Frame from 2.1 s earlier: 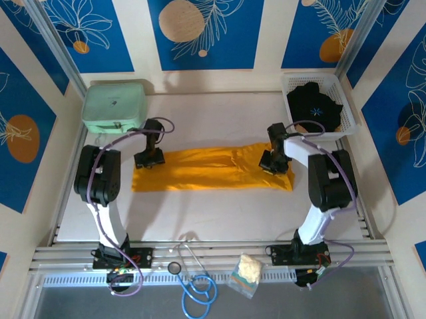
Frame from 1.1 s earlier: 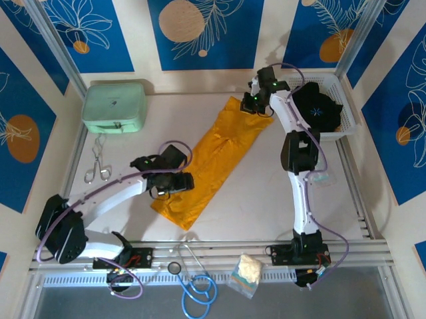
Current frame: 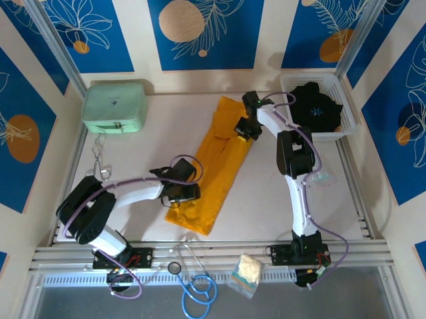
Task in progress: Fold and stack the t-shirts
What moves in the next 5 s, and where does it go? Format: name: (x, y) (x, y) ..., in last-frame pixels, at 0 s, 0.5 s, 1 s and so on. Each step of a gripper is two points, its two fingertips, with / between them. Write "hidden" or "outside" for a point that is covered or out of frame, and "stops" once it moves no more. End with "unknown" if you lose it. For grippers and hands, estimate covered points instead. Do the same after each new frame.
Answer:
orange t-shirt: (215, 165) (216, 165) (218, 164) (218, 164) (218, 164) (218, 164) (218, 164) (218, 164) (218, 164) (219, 163) (220, 156)
robot's left gripper: (182, 199)/(196, 196) (207, 204)/(219, 199) (195, 177)/(219, 175) (193, 146)/(207, 170) (198, 207)/(192, 228) (204, 217)/(198, 233) (202, 218)/(197, 232) (202, 224)/(202, 225) (205, 220)/(205, 220) (202, 212)/(202, 212) (200, 197)/(200, 197)
robot's right gripper: (242, 139)/(242, 139) (228, 129)/(228, 129) (235, 120)/(235, 120) (235, 161)/(246, 146) (248, 235)/(248, 218) (241, 234)/(241, 220) (241, 234)/(241, 222) (237, 221)/(239, 205) (238, 233)/(238, 217) (237, 226)/(237, 225) (239, 202)/(239, 202)

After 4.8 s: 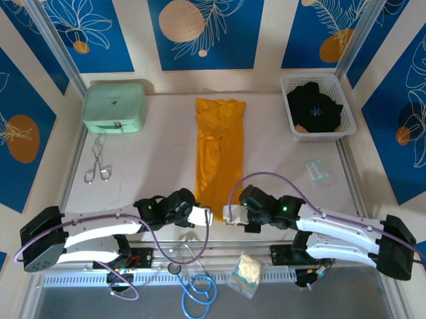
orange t-shirt: (220, 161) (220, 148) (220, 142) (220, 141) (220, 141) (220, 141) (220, 141) (220, 141) (220, 139) stops
robot's left gripper: (200, 207)/(200, 207) (199, 170)/(199, 170) (203, 148)/(203, 148) (203, 138)/(204, 142) (195, 121)/(200, 140) (200, 170)/(194, 190) (205, 176)/(198, 192) (203, 182)/(197, 192) (204, 178)/(198, 188) (203, 160)/(197, 172) (201, 153)/(196, 166)
robot's right gripper: (238, 218)/(238, 218) (241, 177)/(241, 176) (242, 152)/(242, 152) (238, 149)/(244, 142) (243, 141)/(251, 130) (238, 189)/(239, 174) (235, 188)/(235, 175) (235, 186)/(235, 175) (234, 183)/(234, 173) stops

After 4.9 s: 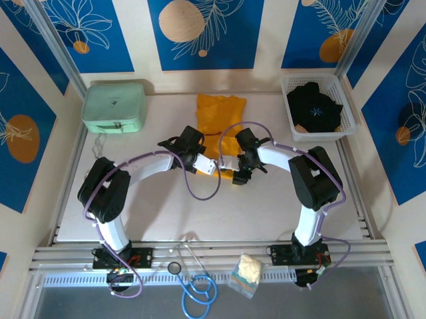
orange t-shirt: (220, 136) (221, 137) (219, 141) (217, 152) (216, 148) (216, 146) (214, 141) (214, 140) (214, 140) (214, 138) (215, 125)
robot's left gripper: (201, 152)/(195, 165) (201, 161)/(195, 174) (197, 169)/(197, 169) (193, 173)/(192, 174) (196, 155)/(196, 156) (199, 134)/(199, 134) (195, 124)/(196, 133) (178, 106)/(185, 119) (178, 115)/(191, 121) (186, 147)/(199, 149) (198, 135)/(204, 137)
robot's right gripper: (235, 182)/(235, 172) (235, 182)/(235, 173) (234, 178)/(234, 178) (235, 185)/(235, 185) (241, 165)/(242, 164) (243, 135)/(243, 135) (239, 131)/(244, 125) (237, 100)/(247, 98) (233, 142)/(244, 146) (231, 146)/(237, 148) (231, 133)/(232, 133)

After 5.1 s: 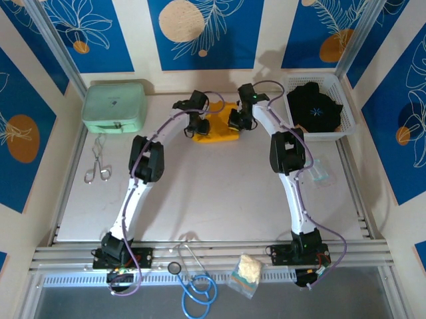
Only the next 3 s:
robot's left gripper: (198, 131)/(204, 132) (189, 124)/(201, 127) (173, 88)/(195, 94) (139, 141)/(163, 147) (126, 161)/(149, 163) (126, 150)/(149, 151) (126, 151)/(148, 153)
robot's right gripper: (232, 128)/(232, 129) (232, 121)/(237, 123) (244, 103)/(254, 106) (273, 153)/(285, 153) (275, 158)/(286, 157) (269, 147)/(290, 146) (269, 148)/(289, 146)

